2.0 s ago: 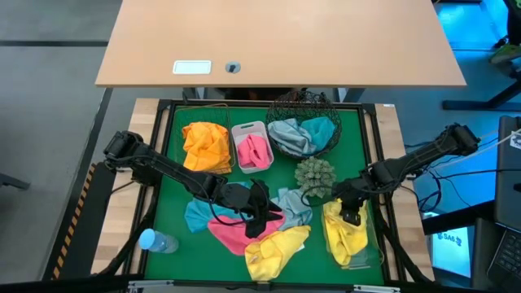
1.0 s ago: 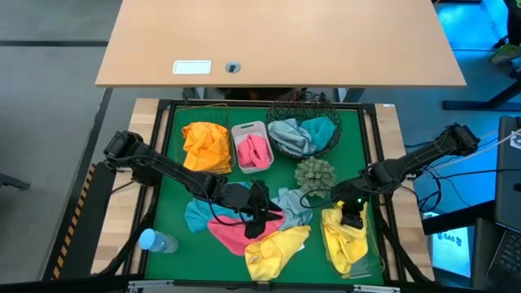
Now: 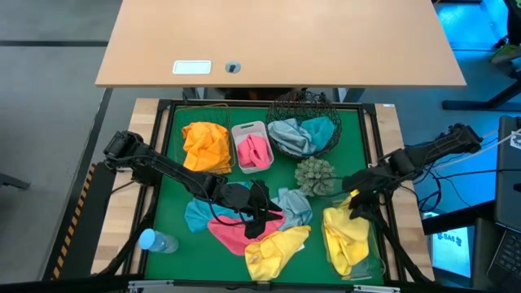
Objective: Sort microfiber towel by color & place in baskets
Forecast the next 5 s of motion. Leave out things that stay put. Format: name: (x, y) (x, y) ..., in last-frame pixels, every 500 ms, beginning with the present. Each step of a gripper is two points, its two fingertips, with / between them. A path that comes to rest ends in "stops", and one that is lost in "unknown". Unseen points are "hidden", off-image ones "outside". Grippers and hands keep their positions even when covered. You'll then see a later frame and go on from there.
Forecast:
robot's left gripper: (282, 211)/(282, 218) (282, 209)/(283, 215) (282, 209)/(283, 215) (282, 209)/(283, 215) (282, 209)/(283, 215) (282, 209)/(282, 216) (278, 212)/(278, 219) (248, 219)/(248, 226) (243, 230)/(243, 237) stops
robot's right gripper: (350, 220)/(349, 211) (354, 197)/(356, 188) (355, 201)/(357, 193) (356, 199)/(356, 198) (349, 201)/(349, 201) (344, 224)/(344, 224) (345, 230)/(345, 229) (347, 235)/(348, 227) (348, 235)/(348, 226) (349, 226)/(350, 217) (334, 221)/(333, 211)

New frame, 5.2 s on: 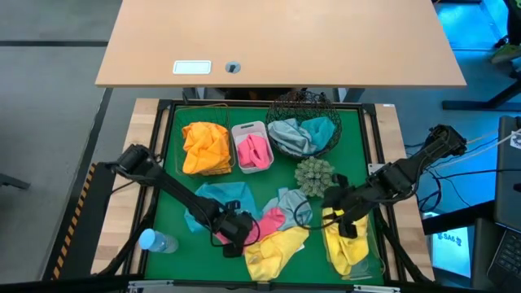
pink towel: (248, 230) (254, 203) (257, 158) (253, 138) (251, 141) (251, 144) stops
robot's left gripper: (244, 231)/(244, 233) (253, 208)/(253, 208) (257, 152)/(257, 152) (250, 120)/(250, 120) (247, 128)/(247, 128) (256, 131)/(256, 131) (258, 143)/(258, 143) (253, 146)/(254, 149) (251, 140)/(255, 146) (253, 141)/(257, 147) (256, 157)/(259, 163)
robot's right gripper: (323, 219)/(322, 208) (319, 220)/(317, 209) (314, 209)/(313, 198) (314, 209)/(313, 198) (314, 209)/(313, 198) (314, 209)/(313, 198) (314, 209)/(313, 198) (314, 209)/(313, 198) (312, 211)/(310, 200) (301, 218)/(299, 208) (291, 216)/(290, 207)

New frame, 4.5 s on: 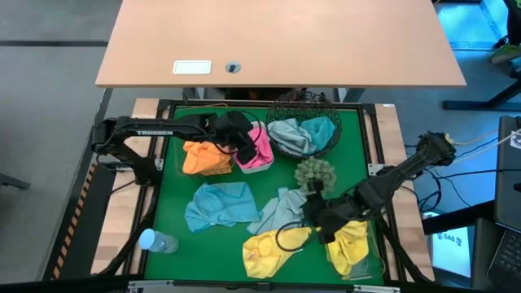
gray-blue towel: (283, 212) (283, 213) (282, 215) (280, 219) (278, 215) (280, 200) (292, 148) (305, 112) (306, 119) (304, 127) (303, 126)
robot's left gripper: (253, 141)/(257, 147) (256, 157)/(259, 163) (257, 163)/(259, 171) (252, 161)/(253, 169) (235, 167)/(235, 176) (227, 177)/(226, 187) (225, 182)/(225, 191) (226, 185)/(227, 194) (227, 185)/(227, 194) (227, 187)/(228, 196) (231, 202)/(231, 211)
robot's right gripper: (301, 218)/(299, 208) (291, 216)/(290, 207) (291, 214)/(290, 205) (290, 211)/(290, 210) (282, 209)/(281, 208) (286, 184)/(285, 184) (298, 127)/(298, 126) (321, 81)/(322, 80) (313, 97)/(314, 96) (311, 107)/(314, 100) (307, 116)/(310, 108)

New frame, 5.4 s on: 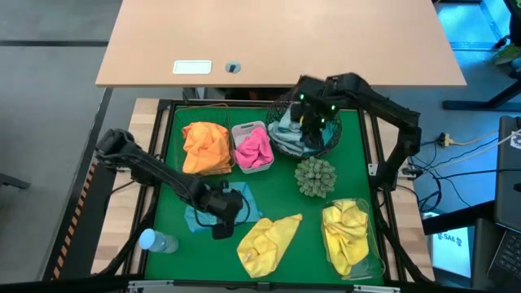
turquoise towel: (221, 206) (221, 206) (231, 207) (245, 206) (262, 200) (273, 197) (277, 198) (278, 197) (285, 186) (304, 153) (309, 108)
robot's left gripper: (234, 209)/(234, 218) (231, 214)/(232, 222) (235, 215)/(236, 220) (259, 213)/(259, 213) (277, 191)/(277, 191) (291, 181)/(291, 181) (293, 180)/(293, 180) (294, 179)/(294, 180) (285, 169)/(288, 176) (274, 167)/(276, 174) (275, 175)/(276, 183)
robot's right gripper: (300, 141)/(301, 131) (307, 164)/(303, 153) (322, 172)/(317, 161) (297, 181)/(294, 171) (286, 187)/(283, 178) (286, 188)/(283, 179) (294, 188)/(291, 178) (291, 183)/(291, 182) (292, 173)/(291, 172) (311, 140)/(311, 139) (322, 84)/(322, 83)

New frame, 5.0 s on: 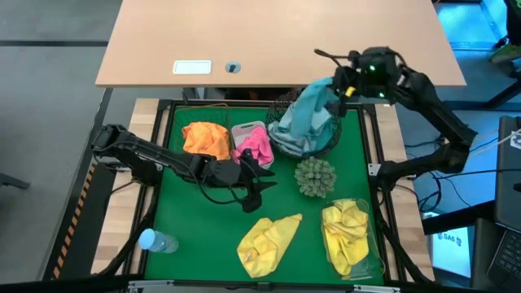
turquoise towel: (309, 108) (304, 117) stops
yellow towel with tag: (266, 244) (266, 244) (266, 244) (266, 244) (266, 244) (266, 244) (266, 244) (266, 244) (267, 244) (270, 242) (277, 224)
robot's left gripper: (275, 175)/(276, 183) (275, 181)/(276, 188) (273, 183)/(274, 191) (269, 196)/(270, 204) (264, 206)/(265, 213) (262, 223)/(263, 230) (263, 233)/(263, 240) (264, 237)/(265, 244) (263, 236)/(264, 243) (268, 237)/(268, 237) (277, 223)/(277, 223)
robot's right gripper: (322, 84)/(322, 83) (311, 102)/(311, 101) (307, 116)/(308, 115) (308, 118)/(311, 109) (313, 115)/(317, 104) (311, 123)/(313, 112) (308, 159)/(306, 146) (312, 190)/(307, 177) (319, 211)/(312, 196) (325, 214)/(318, 199) (303, 228)/(297, 214)

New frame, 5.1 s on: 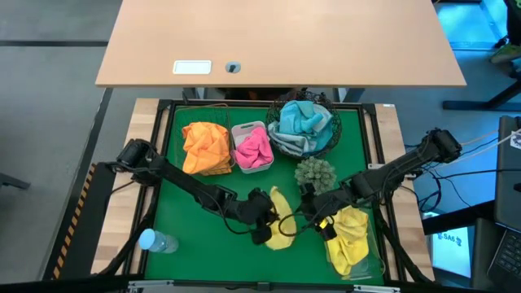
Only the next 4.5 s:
yellow towel with tag: (278, 220) (288, 208) (290, 211) (292, 211) (294, 208) (309, 218) (337, 235) (352, 243) (351, 248) (350, 248)
robot's left gripper: (279, 219)/(279, 219) (288, 209)/(288, 209) (289, 208)/(289, 208) (289, 209)/(289, 209) (294, 209)/(294, 209) stops
robot's right gripper: (301, 228)/(295, 214) (289, 223)/(285, 208) (289, 218)/(286, 203) (290, 216)/(287, 200) (295, 216)/(294, 201) (299, 220)/(299, 219) (341, 236)/(341, 235) (360, 253)/(359, 251) (355, 256)/(355, 254) (353, 258)/(352, 249)

